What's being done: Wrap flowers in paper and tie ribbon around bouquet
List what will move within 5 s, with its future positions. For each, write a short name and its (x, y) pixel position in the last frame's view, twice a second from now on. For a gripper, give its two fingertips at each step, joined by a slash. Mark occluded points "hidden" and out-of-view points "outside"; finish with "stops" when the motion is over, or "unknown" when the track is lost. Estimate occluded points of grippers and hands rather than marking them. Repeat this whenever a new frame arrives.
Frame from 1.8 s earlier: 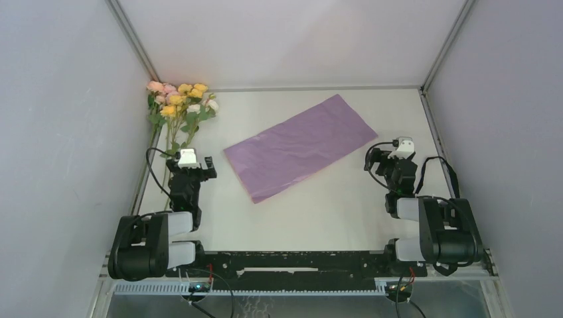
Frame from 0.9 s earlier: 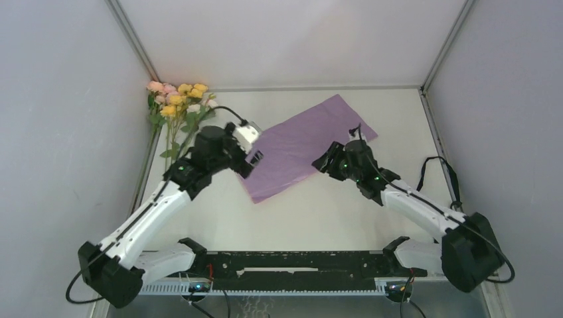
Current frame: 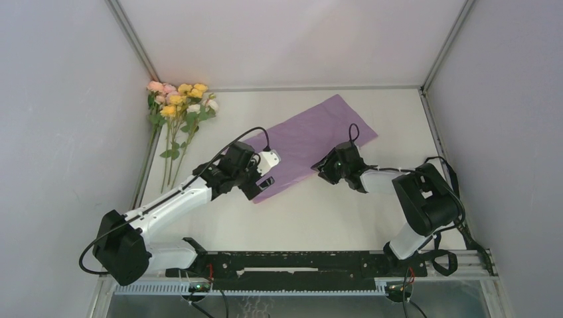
pink and purple wrapping paper: (301, 148) (299, 145) (295, 141) (290, 134) (288, 130) (286, 128) (283, 127) (281, 134) (296, 143) (291, 153) (288, 154)
robot's left gripper: (245, 167)/(259, 188) (246, 167)/(259, 187) (247, 165)/(260, 186) (262, 153)/(273, 174) (272, 141)/(281, 158) (276, 139)/(276, 139) (278, 124)/(278, 124) (216, 130)/(216, 130) (240, 144)/(240, 144) (228, 149)/(228, 149) (233, 137)/(233, 137)
robot's right gripper: (313, 167)/(319, 173) (313, 160)/(318, 165) (309, 155)/(314, 161) (300, 143)/(305, 150) (295, 136)/(300, 142) (299, 136)/(304, 143) (357, 135)/(371, 147) (350, 161)/(368, 171) (352, 164)/(371, 172) (351, 172)/(371, 179) (345, 147)/(345, 147)

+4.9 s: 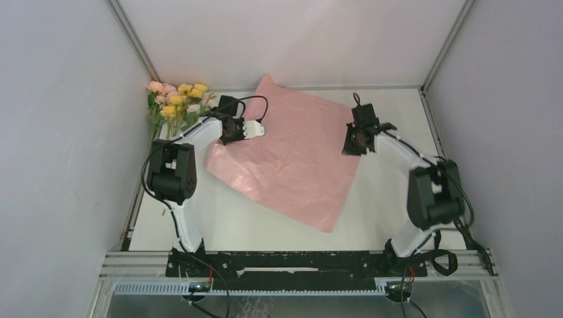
pink and purple wrapping paper: (287, 154) (294, 157) (301, 160) (305, 162) stops
yellow flower stem: (177, 126) (177, 126) (177, 126) (177, 126) (178, 126) (193, 106) (222, 83) (275, 117) (314, 113) (317, 127) (317, 127)
robot's left gripper: (231, 138)/(231, 138) (240, 122)/(240, 123) (187, 111)/(208, 125) (162, 146)/(175, 148) (172, 142)/(172, 142) (171, 138)/(171, 138) (221, 130)/(221, 130) (253, 155)/(258, 160) (174, 152)/(197, 155) (171, 144)/(191, 145) (187, 145)/(202, 145)
robot's right gripper: (345, 153)/(346, 153) (353, 163)/(353, 163) (356, 162)/(357, 162) (335, 159)/(341, 159) (336, 163)/(343, 163) (330, 158)/(343, 158) (257, 140)/(274, 137) (256, 126)/(256, 126) (300, 121)/(309, 123) (303, 137)/(318, 137) (303, 149)/(319, 148)

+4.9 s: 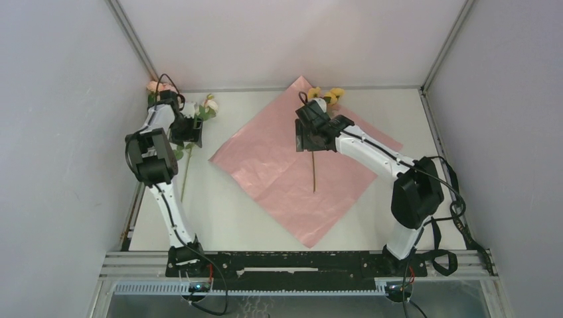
white flower stem: (192, 144) (204, 128) (216, 112) (230, 101) (263, 110) (301, 134) (293, 135) (287, 135) stops
pink flower stem: (168, 130) (168, 130) (168, 130) (168, 130) (168, 130) (168, 130) (170, 130) (172, 130) (172, 130) (172, 130) (184, 146)
robot's left gripper: (185, 145)/(201, 146) (201, 150)/(202, 150) (200, 131)/(200, 131) (234, 122)/(234, 122) (204, 124)/(226, 125) (154, 150)/(177, 151) (160, 146)/(176, 142) (178, 154)/(186, 151) (166, 171)/(180, 171) (163, 176)/(171, 176) (174, 186)/(174, 186)
robot's right gripper: (302, 147)/(318, 146) (313, 155)/(330, 153) (305, 154)/(322, 151) (230, 157)/(247, 146) (259, 145)/(259, 145) (298, 144)/(312, 144) (296, 155)/(312, 153) (303, 148)/(319, 146) (309, 152)/(326, 149) (313, 156)/(330, 153) (318, 155)/(335, 152)

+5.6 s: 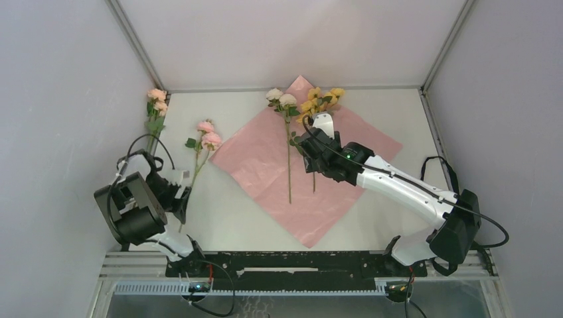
pink flower stem: (198, 165) (199, 163) (181, 148) (192, 129) (241, 114) (287, 122) (300, 125) stops
robot's left gripper: (165, 220)/(184, 222) (180, 173)/(200, 177) (189, 177)/(189, 177) (199, 122)/(199, 122) (237, 128)/(240, 128) (154, 141)/(178, 143) (134, 118)/(147, 123) (143, 128)/(155, 139) (151, 132)/(152, 133) (151, 124)/(151, 124) (145, 122)/(154, 134)
robot's right gripper: (312, 161)/(329, 157) (316, 165)/(333, 161) (320, 166)/(337, 162) (266, 177)/(286, 164) (233, 152)/(233, 152) (290, 134)/(304, 134) (298, 147)/(314, 144) (306, 152)/(322, 148) (317, 153)/(333, 148) (322, 151)/(338, 146) (324, 153)/(339, 148)

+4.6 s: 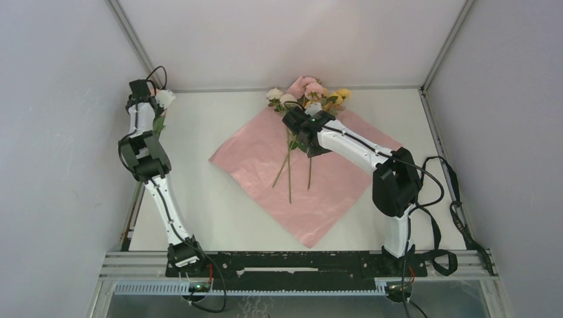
peach flower stem: (152, 134) (152, 134) (153, 131) (149, 124) (139, 113) (154, 124) (199, 153) (200, 156) (197, 159) (198, 156) (220, 146)
robot's left gripper: (146, 120)/(148, 122) (147, 124)/(154, 136) (154, 121)/(154, 135) (159, 122)/(159, 122) (150, 111)/(150, 111) (167, 118)/(167, 118) (200, 169)/(212, 188) (192, 145)/(209, 155) (192, 139)/(206, 146) (204, 144)/(204, 144) (213, 87)/(213, 87)
robot's right gripper: (322, 152)/(338, 147) (325, 153)/(341, 148) (331, 154)/(346, 149) (331, 152)/(347, 147) (332, 152)/(347, 147) (331, 158)/(347, 153) (333, 169)/(350, 164) (329, 174)/(345, 169) (335, 177)/(352, 172) (336, 175)/(354, 171) (260, 160)/(280, 152)

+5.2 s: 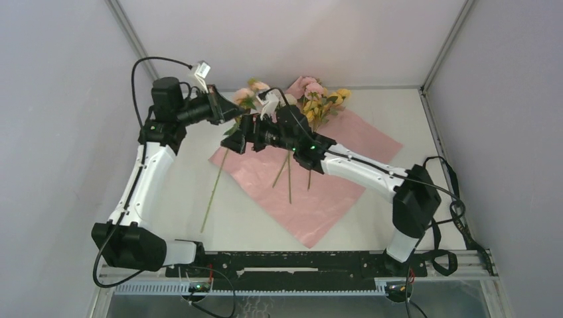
peach flower stem: (231, 141) (249, 137) (285, 126) (294, 126) stops
robot's left gripper: (243, 109)/(243, 109) (249, 116)/(249, 116) (207, 134)/(230, 134) (219, 167)/(232, 168) (258, 156)/(262, 158) (280, 156)/(284, 159) (293, 162)/(297, 165) (262, 162)/(270, 175) (233, 177)/(244, 191) (234, 177)/(244, 191) (241, 174)/(249, 190)
robot's right gripper: (224, 141)/(241, 136) (233, 137)/(233, 137) (288, 122)/(288, 122) (300, 120)/(315, 118) (326, 153)/(327, 153) (311, 160)/(311, 160) (305, 169)/(305, 169) (296, 204)/(305, 186) (306, 251)/(298, 231) (299, 232)/(298, 226) (297, 201)/(297, 201)

